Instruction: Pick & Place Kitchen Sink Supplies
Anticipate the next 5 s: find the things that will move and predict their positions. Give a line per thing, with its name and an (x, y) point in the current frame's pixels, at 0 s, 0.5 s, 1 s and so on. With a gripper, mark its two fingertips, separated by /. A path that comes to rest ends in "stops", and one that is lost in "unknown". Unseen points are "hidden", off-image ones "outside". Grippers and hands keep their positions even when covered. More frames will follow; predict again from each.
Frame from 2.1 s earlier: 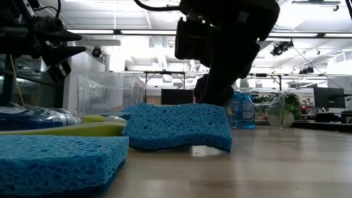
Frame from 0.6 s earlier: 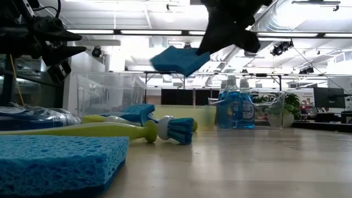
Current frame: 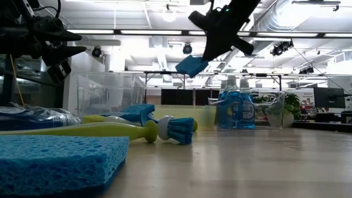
blue sponge: (192, 65) (191, 79) (192, 102) (197, 110) (202, 114) (204, 117) stops
robot's right gripper: (203, 63)/(203, 63) (200, 74)/(200, 74) (195, 97)/(195, 97) (202, 102)/(202, 102) (203, 102)/(205, 102) (201, 103)/(207, 101) (191, 92)/(196, 91) (168, 75)/(173, 77) (169, 66)/(173, 71) (179, 87)/(185, 90) (161, 99)/(176, 106)

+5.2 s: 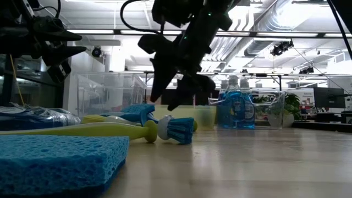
blue and white dish brush: (169, 127) (169, 127) (169, 127) (172, 123) (176, 116) (180, 113) (183, 108) (183, 92) (184, 73) (172, 35) (165, 13)
robot's left gripper: (85, 50)/(82, 41) (85, 50)/(82, 41) (85, 50)/(82, 41) (85, 50)/(82, 41) (92, 54)/(90, 46) (92, 53)/(90, 46) (92, 53)/(90, 45) (92, 51)/(90, 43) (93, 47)/(90, 38) (99, 17)/(94, 0) outside
robot's right gripper: (153, 101)/(169, 109) (147, 110)/(162, 117) (147, 117)/(160, 121) (148, 117)/(156, 119) (148, 120)/(155, 123) (149, 128)/(152, 129) (151, 115)/(154, 115) (159, 97)/(162, 98) (161, 84)/(164, 85) (150, 40)/(153, 41) outside

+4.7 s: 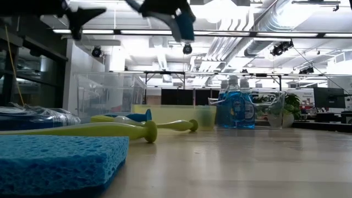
blue and white dish brush: (164, 15) (166, 11) (167, 6) (172, 3) (172, 2) (172, 2) (159, 12) (136, 36) (123, 60) (113, 82) (109, 95)
robot's left gripper: (108, 7)/outside outside outside outside outside outside outside (128, 13)/(131, 9) (117, 43)/(120, 40) (113, 67)/(117, 65) (108, 76)/(112, 75)
robot's right gripper: (140, 13)/(143, 15) outside outside outside outside outside outside outside outside outside outside

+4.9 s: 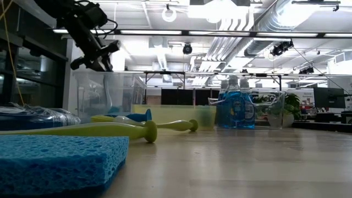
blue and white dish brush: (109, 93) (109, 100) (108, 103) stops
robot's left gripper: (108, 76)/(113, 75) (106, 78)/(112, 75) (103, 77)/(113, 74) (112, 62)/(121, 55) (118, 52)/(124, 41) (93, 47)/(100, 35) (75, 51)/(82, 39) (61, 59)/(67, 53) (55, 75)/(64, 71) (43, 87)/(75, 89) (40, 97)/(76, 103)
robot's right gripper: outside outside outside outside outside outside/(188, 3) outside/(188, 3) outside/(190, 5) stops

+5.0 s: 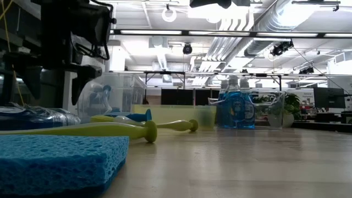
blue dish soap bottle: (37, 117) (37, 117) (37, 117) (37, 117) (38, 116) (36, 110) (31, 94) (49, 65) (67, 36) (98, 7) hidden
robot's left gripper: (40, 97)/(76, 103) (37, 114)/(76, 115) (43, 119)/(80, 120) (39, 126)/(74, 126) (38, 127)/(67, 128) (27, 117)/(54, 122) (14, 99)/(36, 104) outside/(15, 90) (9, 47)/(22, 31) (86, 15)/outside (140, 4)/outside
robot's right gripper: outside/(191, 6) outside/(191, 2) outside/(191, 2) outside/(191, 2) outside/(191, 2) outside/(191, 2) outside outside/(189, 0) outside/(190, 1) outside/(190, 3) outside

